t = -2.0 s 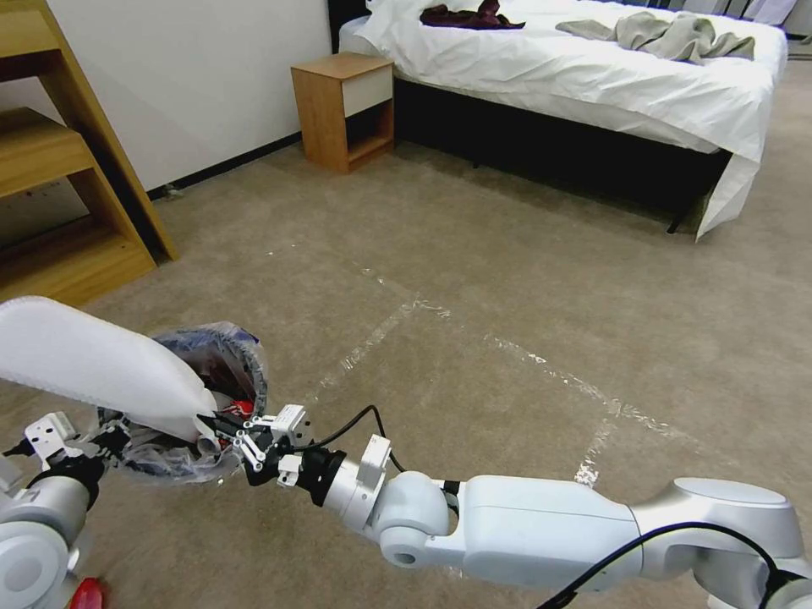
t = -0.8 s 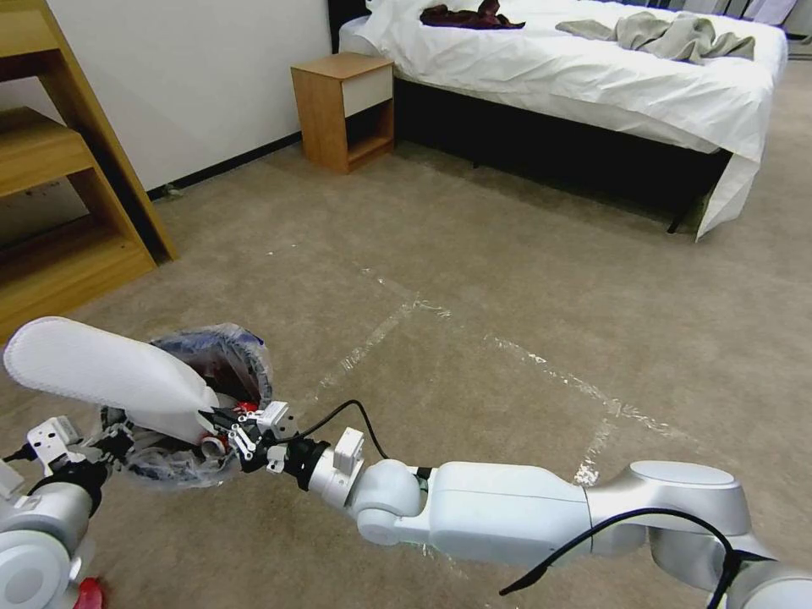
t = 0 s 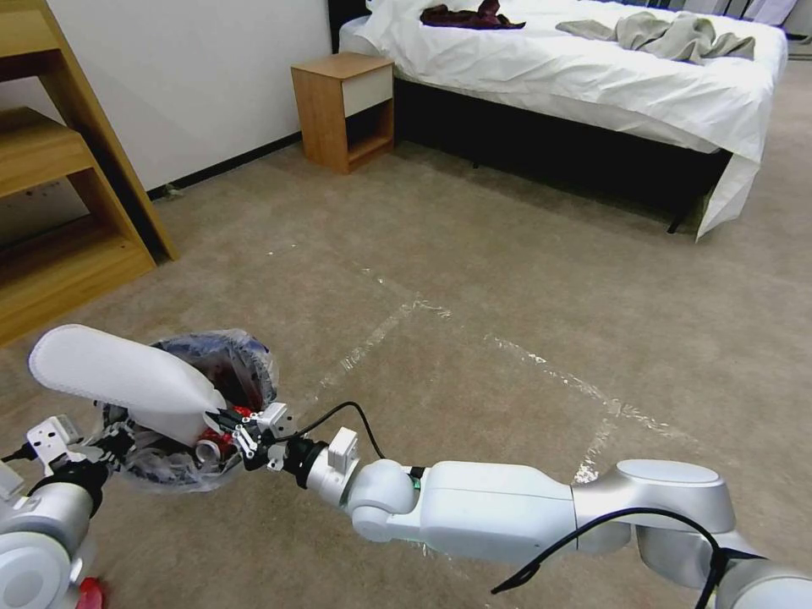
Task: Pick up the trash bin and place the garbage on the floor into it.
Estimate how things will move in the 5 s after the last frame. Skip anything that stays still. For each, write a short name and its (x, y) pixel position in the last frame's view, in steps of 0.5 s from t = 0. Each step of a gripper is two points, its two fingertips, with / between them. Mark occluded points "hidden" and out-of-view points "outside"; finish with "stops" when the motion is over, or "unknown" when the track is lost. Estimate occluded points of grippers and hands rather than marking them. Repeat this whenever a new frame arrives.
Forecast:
white slipper: (129, 376) (155, 367) (165, 389) (175, 411) (173, 414) (174, 414) (169, 405) (162, 401) (155, 397) (150, 395) (144, 398)
trash bin with plastic liner: (188, 412) (188, 414) (186, 412) (184, 411) (181, 414) (179, 414) (173, 403) (166, 398) (159, 395) (154, 394) (147, 396)
robot's left gripper: (131, 415)/(132, 415) (130, 415)/(131, 415) (129, 416)/(130, 416) (127, 421)/(128, 421) (125, 423)/(126, 423) (123, 422)/(123, 421) (114, 415)/(115, 415) (108, 410)/(108, 410) (97, 407)/(98, 406) (92, 404)/(92, 404) (86, 408)/(87, 407)
robot's right gripper: (213, 413)/(213, 413) (219, 410)/(205, 424) (230, 397)/(187, 438) (213, 385)/(162, 433) (171, 338)/(110, 386) (173, 228)/(101, 272) (411, 66)/(350, 69) (608, 113)/(553, 102) (728, 147)/(662, 134) (701, 269)/(630, 261) (607, 329)/(544, 330)

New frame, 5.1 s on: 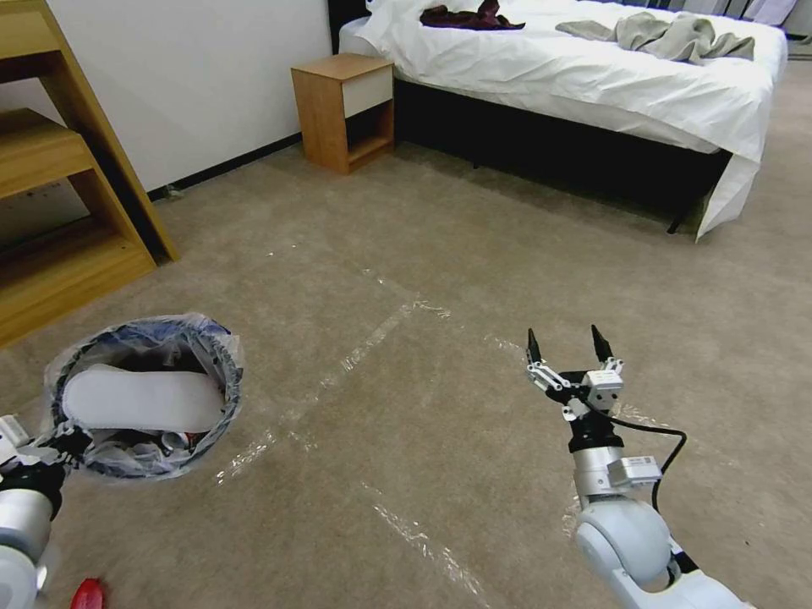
robot's right gripper: (598, 329)/(535, 331) (571, 334)/(509, 341) (560, 336)/(499, 345) (554, 336)/(493, 346) (547, 337)/(488, 349) (538, 339)/(479, 352) (534, 338)/(476, 352) (533, 337)/(475, 351) (531, 337)/(473, 352) (524, 336)/(466, 352) (518, 329)/(460, 344)

